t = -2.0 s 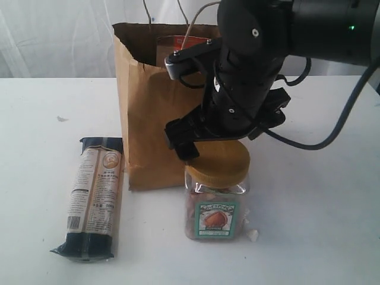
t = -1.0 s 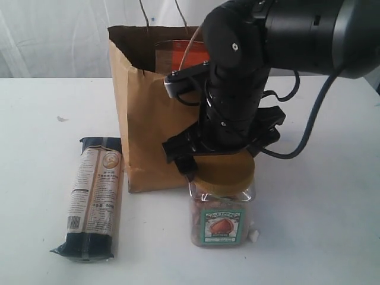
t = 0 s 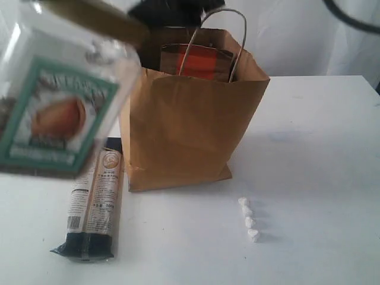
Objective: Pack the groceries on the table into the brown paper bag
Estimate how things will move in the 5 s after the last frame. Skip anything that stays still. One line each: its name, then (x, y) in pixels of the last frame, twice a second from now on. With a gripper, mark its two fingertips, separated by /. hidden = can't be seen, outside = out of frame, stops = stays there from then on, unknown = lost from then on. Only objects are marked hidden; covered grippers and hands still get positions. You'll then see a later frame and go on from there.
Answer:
clear nut jar with gold lid: (62, 83) (119, 3) (151, 18) (156, 29) (156, 42) (156, 42) (160, 48) (164, 51) (153, 61) (151, 63) (151, 63)
robot's right gripper: outside/(120, 11) outside outside outside (101, 11)/outside (102, 9)/outside (116, 28)/(165, 4) (111, 10)/outside (113, 23)/outside (110, 6)/outside outside

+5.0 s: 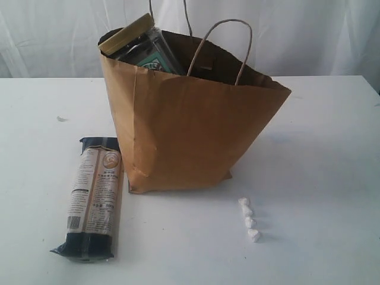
small white candy: (254, 235) (254, 235) (254, 235) (254, 235) (254, 235) hidden hidden hidden hidden hidden (272, 243)
robot's right gripper: outside outside outside (317, 223)/(318, 223) (266, 223)/(276, 217) (251, 233)/(268, 222) (253, 229)/(262, 223) (255, 227)/(255, 227) (244, 231)/(263, 216) (248, 236)/(260, 227) (262, 250)/(266, 245)

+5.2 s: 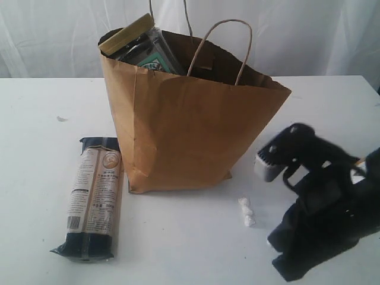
small white candy: (272, 243) (267, 130) hidden hidden hidden hidden hidden hidden hidden hidden hidden
robot's right gripper: (274, 244)/(278, 240) (262, 96)/(267, 95) (242, 58)/(247, 57) (248, 61)/(252, 59) (237, 67)/(252, 64) (322, 15)/(322, 15) (295, 180)/(295, 180) (240, 198)/(261, 185) (231, 205)/(251, 194) (246, 200)/(249, 199) (287, 217)/(290, 216)

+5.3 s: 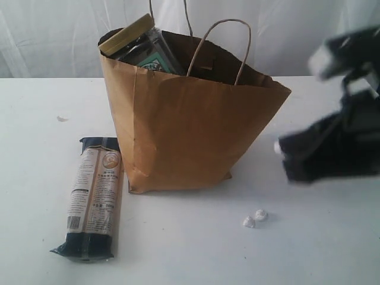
small white candy: (280, 148) (238, 62) (211, 39) hidden hidden hidden hidden hidden hidden hidden hidden
robot's right gripper: (284, 142)/(287, 141) (238, 57)/(240, 57) (210, 35)/(215, 36) (213, 55)/(226, 55) (282, 76)/(282, 76) (292, 175)/(292, 175) (297, 212)/(297, 212) (274, 221)/(282, 216) (260, 209)/(274, 203) (257, 208)/(271, 202) (254, 214)/(268, 209)

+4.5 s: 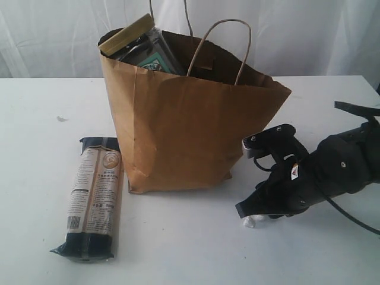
robot's right gripper: (257, 208)/(271, 202) (254, 214)/(268, 209) (256, 220)/(266, 216) (275, 222)/(283, 219) (231, 69)/(239, 69) (202, 62)/(218, 62) (281, 40)/(281, 40) (289, 185)/(289, 185) (282, 177)/(282, 177) (281, 192)/(281, 192) (261, 213)/(261, 213)

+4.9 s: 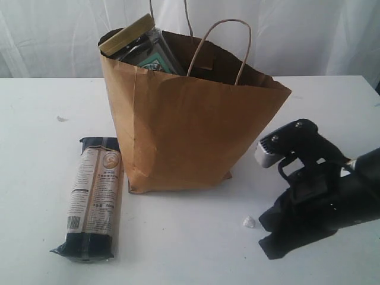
small white candy: (249, 222) (249, 222) hidden hidden (248, 222) (250, 239) hidden hidden (215, 225) (176, 79) hidden
robot's right gripper: (264, 223)/(264, 223) (249, 225)/(261, 215) (241, 225)/(256, 211) (243, 225)/(255, 214) (248, 223)/(250, 221) (244, 220)/(244, 220) (238, 235)/(251, 224) (239, 241)/(249, 233) (221, 244)/(225, 241) (175, 47)/(180, 48) (171, 30)/(175, 28)

